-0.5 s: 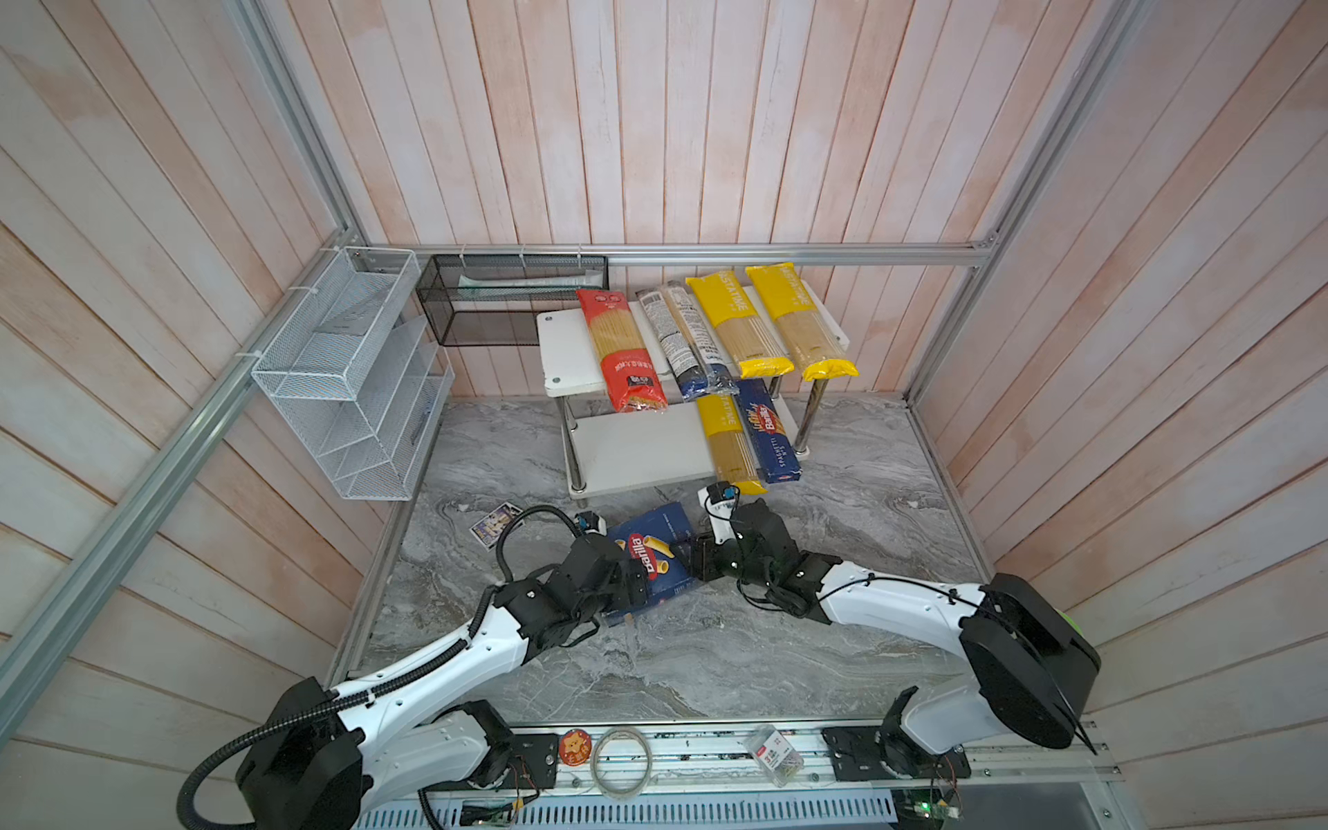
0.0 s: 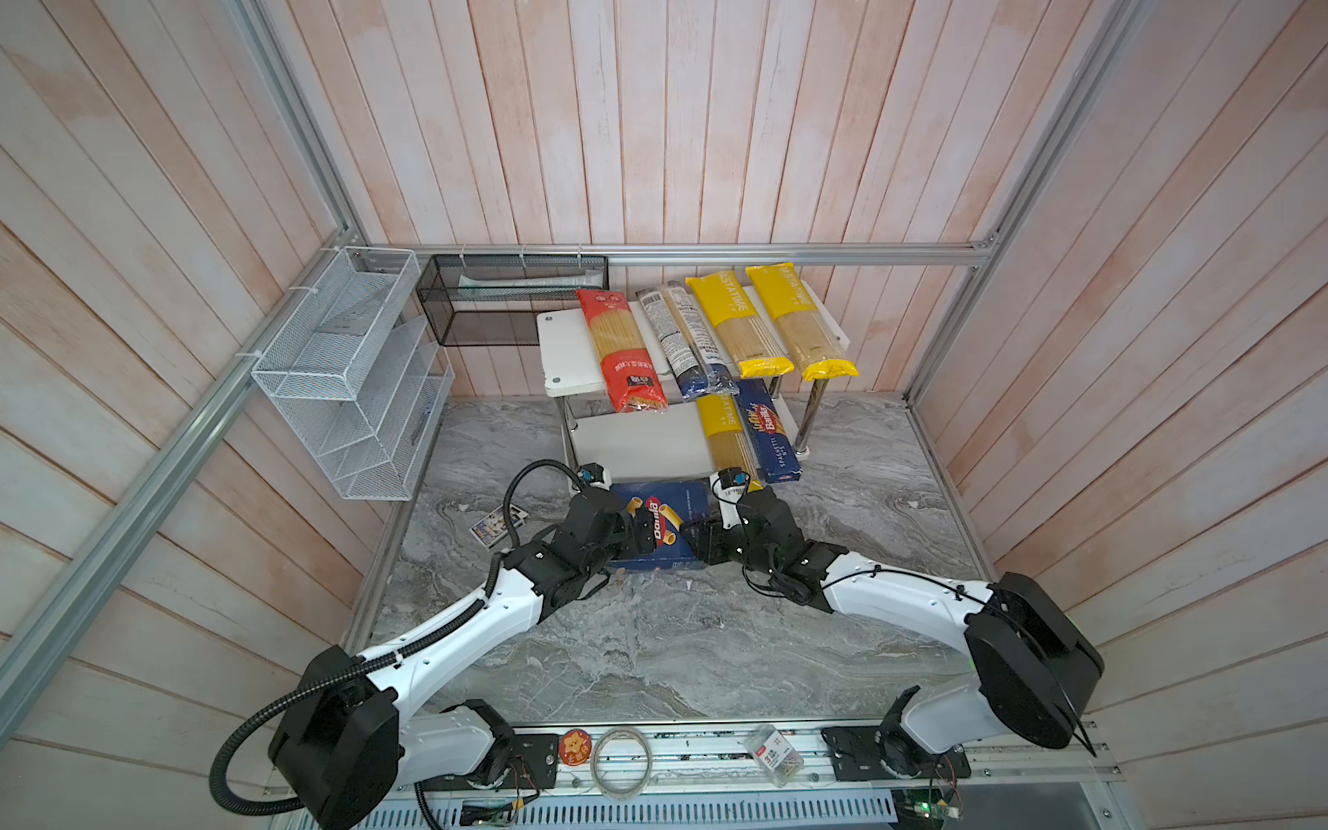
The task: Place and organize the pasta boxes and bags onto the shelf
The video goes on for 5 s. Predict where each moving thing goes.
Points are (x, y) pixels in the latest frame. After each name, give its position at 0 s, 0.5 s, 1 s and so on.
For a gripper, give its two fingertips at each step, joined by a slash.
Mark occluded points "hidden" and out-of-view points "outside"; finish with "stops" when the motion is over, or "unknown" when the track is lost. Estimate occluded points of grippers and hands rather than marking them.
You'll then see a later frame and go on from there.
wide blue pasta box: (662, 523) (661, 501) (660, 479) (660, 469) (661, 460) (662, 456) (661, 454) (658, 454) stops
robot's left gripper: (605, 525)/(655, 518) (605, 510)/(653, 502) (608, 486)/(654, 476) (607, 471)/(651, 460) (610, 460)/(653, 448) (608, 455)/(653, 448) (602, 455)/(649, 451) (594, 453)/(643, 449) (594, 507)/(643, 500) (546, 539)/(598, 528) (525, 540)/(578, 527)
robot's right gripper: (678, 528)/(699, 525) (674, 481)/(695, 478) (678, 468)/(696, 467) (676, 452)/(693, 451) (681, 450)/(696, 451) (681, 441)/(698, 442) (681, 439)/(701, 439) (692, 446)/(713, 442) (666, 514)/(686, 504) (650, 518)/(670, 509) (622, 493)/(643, 484)

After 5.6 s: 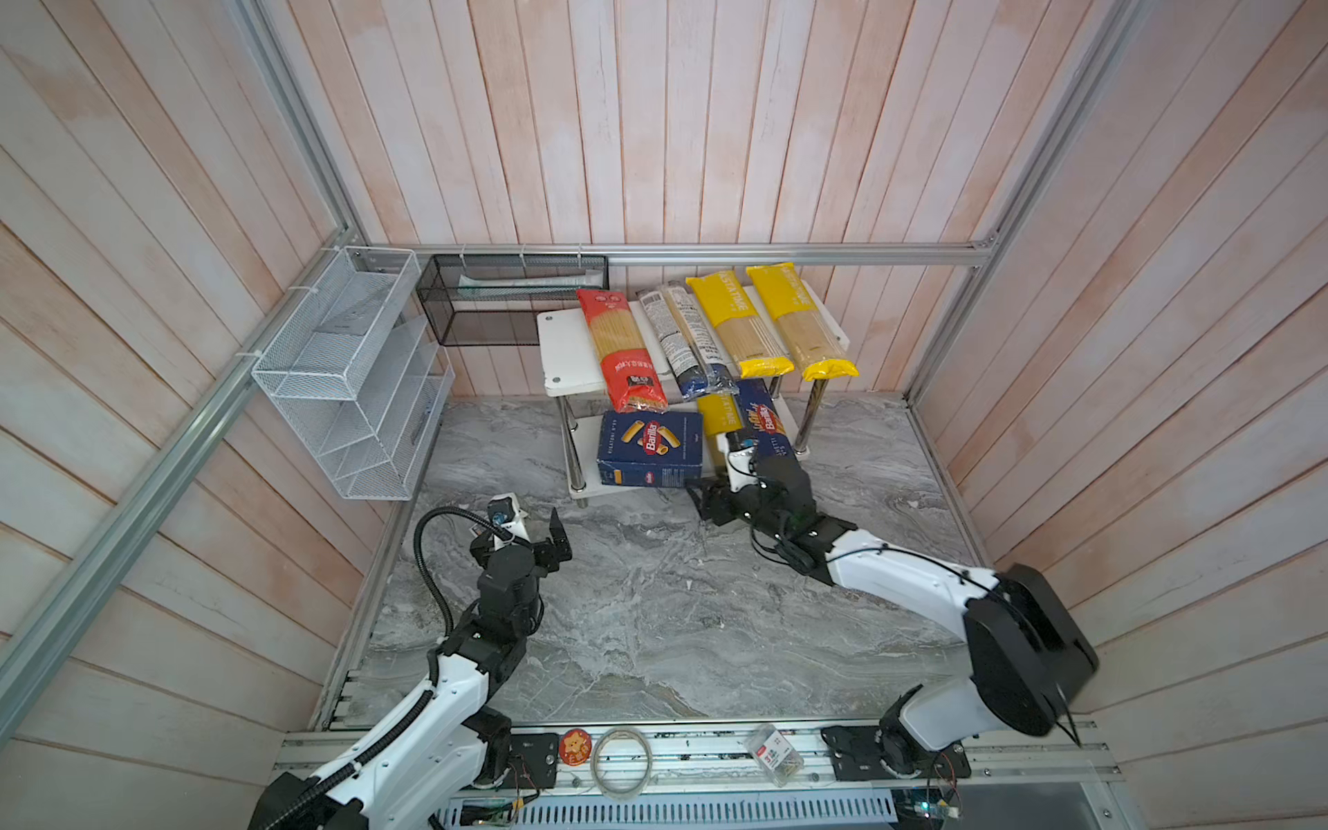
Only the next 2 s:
robot's left gripper: (497, 522)/(553, 511) (466, 512)/(517, 496) (484, 510)/(534, 504) stops
robot's right gripper: (685, 483)/(713, 472) (852, 516)/(906, 527) (857, 504)/(909, 514) stops

